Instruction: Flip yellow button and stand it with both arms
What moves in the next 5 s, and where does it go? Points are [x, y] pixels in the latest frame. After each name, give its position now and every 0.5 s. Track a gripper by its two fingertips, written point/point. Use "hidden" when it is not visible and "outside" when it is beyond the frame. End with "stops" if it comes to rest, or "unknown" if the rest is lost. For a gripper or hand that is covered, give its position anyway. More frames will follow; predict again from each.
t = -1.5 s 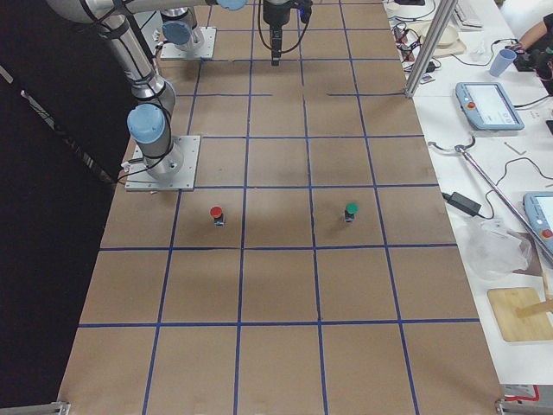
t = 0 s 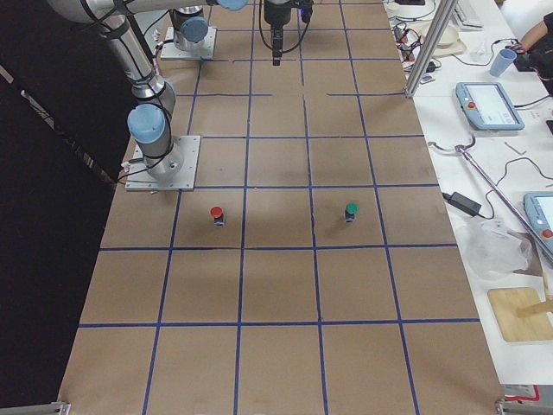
robot's left gripper: outside outside [284, 1]/[278, 8] [283, 3]/[275, 9] [280, 4]/[274, 11] [279, 5]/[276, 9] [281, 1]/[278, 3] outside [285, 2]/outside [288, 2]/outside outside
robot's right gripper: [276, 47]/[276, 65] [278, 47]/[279, 64] [278, 47]/[279, 64] [278, 47]/[279, 64] [278, 47]/[278, 64] [277, 46]/[277, 63] [275, 44]/[275, 61] [271, 46]/[272, 63] [274, 30]/[263, 51] [285, 15]/[264, 32] [294, 4]/[269, 15]

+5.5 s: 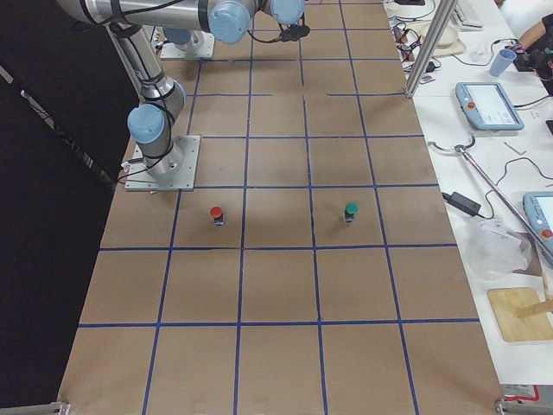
robot's right gripper: outside/[276, 3] outside outside outside outside outside outside outside [307, 17]/[295, 21] [287, 64]/[279, 72] [276, 103]/[273, 113]

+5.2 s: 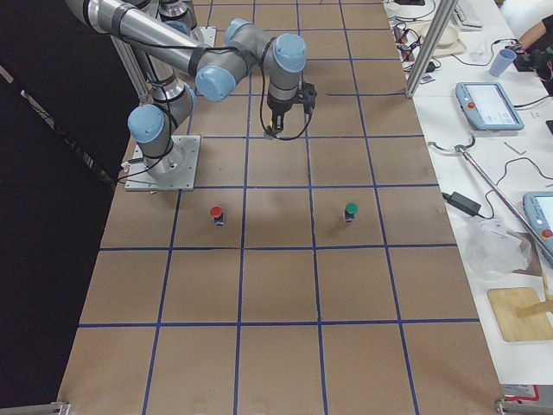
yellow push button: [270, 131] [274, 155] [280, 182] [281, 197] [281, 205] [280, 208] stops
robot's right gripper: [275, 121]/[274, 131] [274, 146]/[279, 156] [278, 173]/[286, 181] [279, 195]/[289, 202] [276, 200]/[287, 205] [274, 204]/[285, 208] [275, 205]/[286, 208] [275, 203]/[288, 207] [273, 200]/[293, 206] [281, 175]/[301, 189] [289, 142]/[303, 161]

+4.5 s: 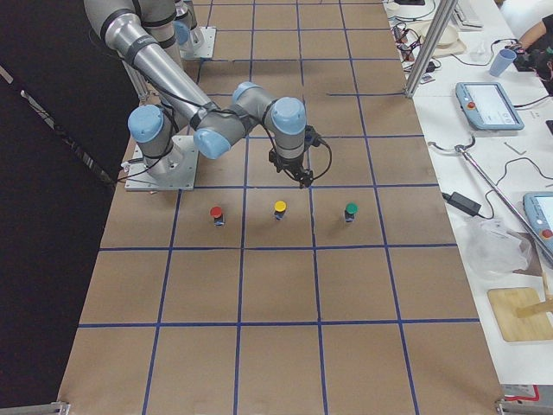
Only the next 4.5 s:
robot's right gripper: [281, 173]/[301, 187] [290, 141]/[304, 160] [304, 116]/[302, 138] [312, 109]/[304, 130] [311, 100]/[304, 120] [310, 83]/[303, 103] [304, 70]/[298, 89] [293, 59]/[286, 77] [276, 55]/[270, 72] [276, 54]/[273, 71]

